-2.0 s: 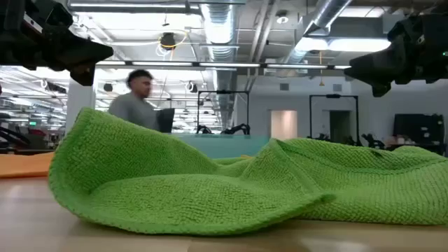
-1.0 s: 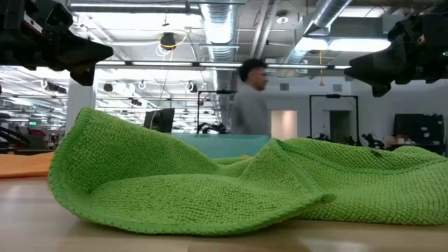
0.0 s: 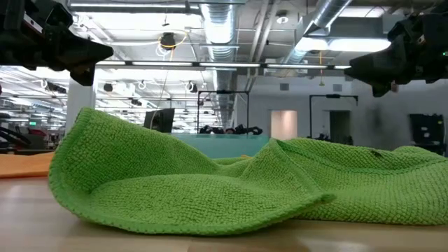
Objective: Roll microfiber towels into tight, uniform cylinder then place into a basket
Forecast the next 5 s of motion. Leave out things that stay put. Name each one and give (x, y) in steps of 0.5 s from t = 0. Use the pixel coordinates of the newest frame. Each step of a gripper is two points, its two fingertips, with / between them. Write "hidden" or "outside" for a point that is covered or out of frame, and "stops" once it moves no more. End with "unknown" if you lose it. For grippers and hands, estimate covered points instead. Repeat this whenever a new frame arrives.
robot's left gripper: (111, 51)/(111, 51) (111, 51)/(111, 51) (111, 51)/(111, 51) (111, 51)/(111, 51) (111, 51)/(111, 51) (111, 51)/(111, 51) (111, 51)/(111, 51) (102, 45)/(101, 45) (106, 50)/(93, 38) outside outside

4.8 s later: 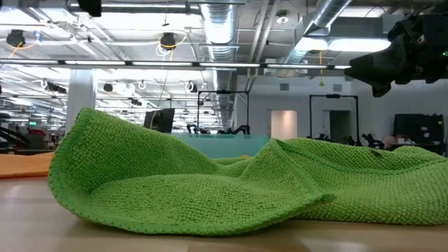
robot's left gripper: outside (144, 16)/(132, 5) (101, 36)/(81, 21) (37, 62)/(3, 47) outside outside outside outside outside outside outside

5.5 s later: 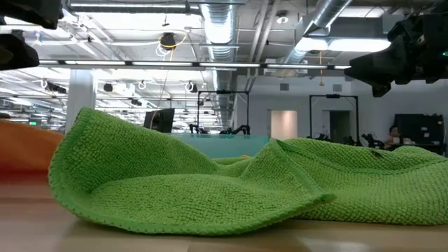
green microfiber towel: (245, 181) (245, 181) (245, 181) (245, 181) (245, 181) (245, 181) (245, 181) (244, 181) (264, 176) (305, 164) (322, 154)
robot's right gripper: (347, 59)/(341, 68) (347, 59)/(341, 68) (357, 2)/(348, 18) outside outside/(321, 8) (304, 41)/(294, 62) (304, 113)/(293, 129) (307, 174)/(299, 180) (298, 178)/(298, 181) (317, 150)/(318, 149) (321, 119)/(322, 119)

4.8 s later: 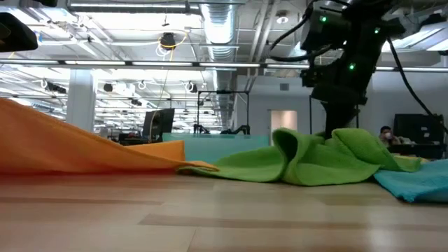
green microfiber towel: (318, 160) (328, 145) (332, 147) (321, 155) stops
orange microfiber towel: (69, 149) (69, 149) (69, 149) (69, 149) (71, 147) (72, 146) (73, 146) (73, 146) (72, 145) (76, 143) (94, 131)
robot's right gripper: (323, 137)/(324, 137) (333, 102)/(334, 102) (343, 109)/(344, 109) (345, 119)/(350, 117) (311, 87)/(314, 90) (279, 86)/(273, 85) (251, 136)/(243, 127) (225, 158)/(215, 144) (235, 174)/(226, 164) (236, 187)/(234, 185) (262, 149)/(262, 149)

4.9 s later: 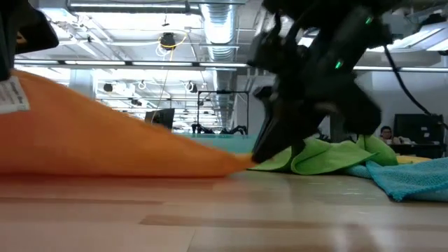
orange microfiber towel: (87, 138) (122, 102) (155, 90) (153, 97) (142, 108) (134, 133) (140, 146) (134, 149) (131, 150) (133, 150) (143, 169)
robot's left gripper: outside outside outside outside outside (40, 69)/(40, 69) (53, 107)/(53, 107) (41, 106)/(41, 106) (41, 110)/(41, 110) (47, 111)/(47, 111) (47, 110)/(44, 113)
robot's right gripper: (253, 157)/(252, 157) (294, 74)/(294, 75) (342, 6)/(341, 7) outside (262, 33)/(262, 34) (241, 82)/(241, 82) (235, 98)/(235, 98) (228, 116)/(228, 116) (227, 119)/(227, 119) stops

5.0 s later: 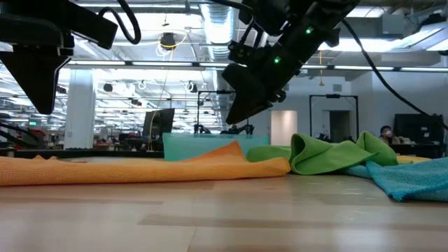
orange microfiber towel: (143, 169) (143, 169) (136, 170) (120, 174) (109, 176) (105, 176) (96, 178) (86, 180) (80, 182) (80, 183) (78, 189)
robot's left gripper: (47, 110)/(44, 113) (79, 125)/(77, 127) (61, 171)/(59, 173) outside (144, 142)/(147, 138) (130, 161)/(133, 160) (108, 173)/(114, 173) (80, 164)/(88, 161) (141, 134)/(141, 133) (161, 158)/(159, 158) (164, 179)/(169, 180)
robot's right gripper: (225, 120)/(230, 119) (256, 96)/(258, 96) (280, 115)/(279, 115) (274, 119)/(275, 118) (277, 118)/(277, 117) (277, 118)/(277, 117) (278, 118)/(278, 118) (282, 118)/(281, 118) (279, 117)/(279, 116) stops

